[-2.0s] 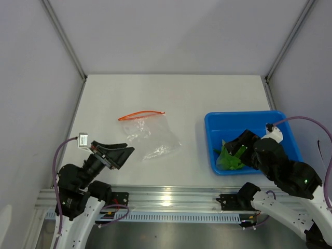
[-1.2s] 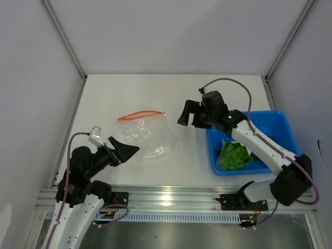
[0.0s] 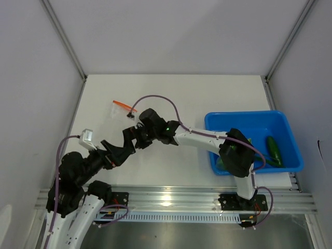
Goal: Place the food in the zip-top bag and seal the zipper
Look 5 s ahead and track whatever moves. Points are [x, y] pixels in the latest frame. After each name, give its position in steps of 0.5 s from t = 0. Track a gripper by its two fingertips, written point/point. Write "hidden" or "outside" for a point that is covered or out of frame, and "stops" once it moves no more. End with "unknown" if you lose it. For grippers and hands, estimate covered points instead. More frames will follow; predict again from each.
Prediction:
clear zip-top bag with orange zipper: [122, 128] [121, 129] [121, 129] [118, 131] [117, 131] [115, 132] [112, 137] [115, 149] [120, 147] [124, 152] [128, 154]
robot's left gripper: [122, 151]/[132, 148] [121, 152]/[132, 149] [123, 157]/[132, 154] [124, 157]/[134, 154] [124, 157]/[134, 154] [124, 157]/[134, 154] [124, 157]/[134, 154] [112, 148]/[126, 141] [116, 146]/[130, 137] [117, 138]/[132, 128] [120, 138]/[136, 129]
robot's right gripper: [124, 153]/[136, 147] [143, 122]/[156, 119] [137, 120]/[147, 116] [130, 121]/[135, 117] [134, 127]/[139, 124] [129, 123]/[133, 119] [126, 129]/[129, 127] [131, 142]/[131, 142] [133, 133]/[133, 133] [141, 146]/[141, 146] [145, 146]/[145, 146]

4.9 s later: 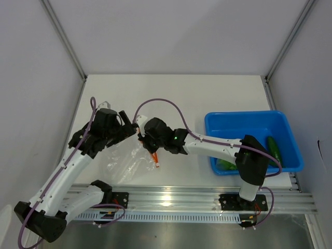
clear zip-top bag with orange zipper: [127, 155] [129, 151] [131, 150] [131, 152] [132, 152] [140, 149] [144, 146] stops
robot's left gripper: [119, 138]/[135, 130] [122, 138]/[136, 130] [124, 139]/[138, 131] [129, 139]/[140, 134] [136, 140]/[136, 140] [143, 135]/[143, 135] [148, 132]/[148, 132] stops
robot's right gripper: [144, 147]/[144, 147] [144, 148]/[144, 148] [140, 152]/[140, 152] [139, 150]/[139, 150] [139, 150]/[140, 149] [174, 122]/[193, 117] [221, 131]/[241, 139] [228, 141]/[247, 153] [228, 146]/[246, 158] [231, 157]/[246, 165] [224, 139]/[228, 140]

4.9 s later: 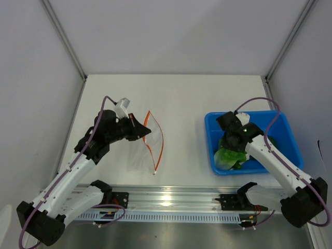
clear zip-top bag with orange zipper: [146, 145] [144, 147] [143, 148] [143, 148] [143, 148] [142, 149] [142, 149] [143, 149] [145, 149] [145, 150] [139, 153]
green lettuce: [229, 153] [227, 145] [227, 144] [226, 145] [226, 141] [225, 130] [204, 117] [168, 124] [158, 128] [157, 134] [152, 148]
white cauliflower: [240, 151] [241, 149] [241, 149] [241, 148] [240, 146] [239, 143] stops
green chili pepper: [228, 158] [229, 156] [229, 156] [229, 156] [228, 153] [227, 149] stops
robot's right gripper: [227, 145]/[232, 147] [212, 121]/[231, 122] [223, 132]/[243, 139] [216, 142]/[233, 150] [217, 141]/[231, 148] [224, 133]/[231, 136] [207, 118]/[214, 120] [161, 131]/[167, 129] [160, 135]/[166, 134] [157, 142]/[163, 142] [151, 159]/[157, 159]

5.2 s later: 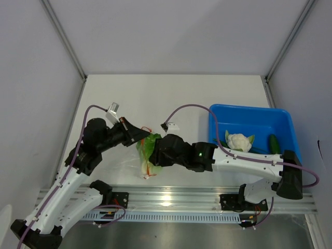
clear zip-top bag with orange zipper: [136, 155] [136, 150] [134, 151] [136, 163] [159, 160] [145, 174] [137, 179] stops
green lettuce: [150, 154] [152, 146] [152, 147] [156, 157] [170, 151] [154, 171] [142, 176] stops
robot's left gripper: [149, 133]/[149, 133] [152, 133]/[152, 133] [153, 138]/[153, 138] [153, 143]/[153, 143] [163, 143]/[163, 143] [151, 157]/[151, 157] [140, 161]/[140, 161] stops
robot's right gripper: [151, 159]/[156, 159] [154, 150]/[160, 150] [146, 150]/[153, 152] [156, 161]/[161, 160] [170, 157]/[176, 155] [153, 177]/[160, 174] [135, 183]/[148, 177] [143, 166]/[157, 159] [170, 167]/[182, 164] [158, 164]/[166, 161] [155, 165]/[159, 163]

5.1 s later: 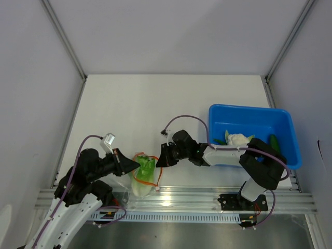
clear zip-top bag with orange zipper: [136, 179] [144, 171] [162, 151] [160, 153] [160, 151] [163, 142] [161, 144] [163, 150] [158, 150] [165, 151] [166, 146]
green lettuce: [143, 175] [148, 168] [161, 150] [161, 154] [155, 153] [165, 141] [159, 148] [157, 151] [147, 156] [160, 157] [160, 150]
robot's left gripper: [140, 164]/[140, 164] [141, 162]/[141, 162] [150, 155]/[150, 155] [148, 155]/[148, 155] [149, 149]/[149, 149] [150, 147]/[150, 147] [141, 139]/[141, 139] [146, 140]/[146, 140] [153, 142]/[153, 142] [155, 137]/[155, 137] [156, 135]/[156, 135]
robot's right gripper: [156, 166]/[157, 165] [158, 158]/[158, 158] [165, 143]/[165, 143] [174, 142]/[174, 142] [179, 144]/[179, 144] [176, 133]/[176, 133] [179, 124]/[179, 124] [176, 135]/[176, 135] [177, 134]/[178, 133] [182, 117]/[199, 116] [233, 125]/[249, 137]

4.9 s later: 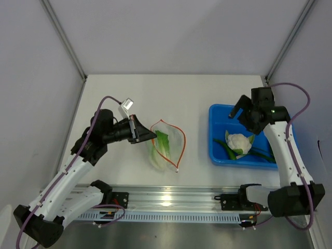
clear zip-top bag with orange zipper: [166, 146] [167, 147] [169, 146] [168, 148] [168, 148] [165, 148] [164, 149] [164, 151] [158, 154] stops
green lettuce: [160, 149] [161, 154] [164, 152] [161, 153] [162, 155] [160, 155] [159, 156] [156, 157] [146, 160] stops
white cauliflower: [239, 143] [239, 143] [237, 142] [235, 137] [227, 120] [190, 129] [173, 139] [171, 146] [168, 149] stops
robot's right gripper: [230, 117]/[247, 128] [243, 135]/[253, 152] [235, 138]/[243, 154] [234, 134]/[239, 142] [235, 119]/[242, 127] [184, 131]/[194, 128] [173, 144]/[183, 139] [166, 155]/[173, 148] [160, 151]/[174, 139] [182, 135]/[197, 132] [179, 140]/[186, 138]

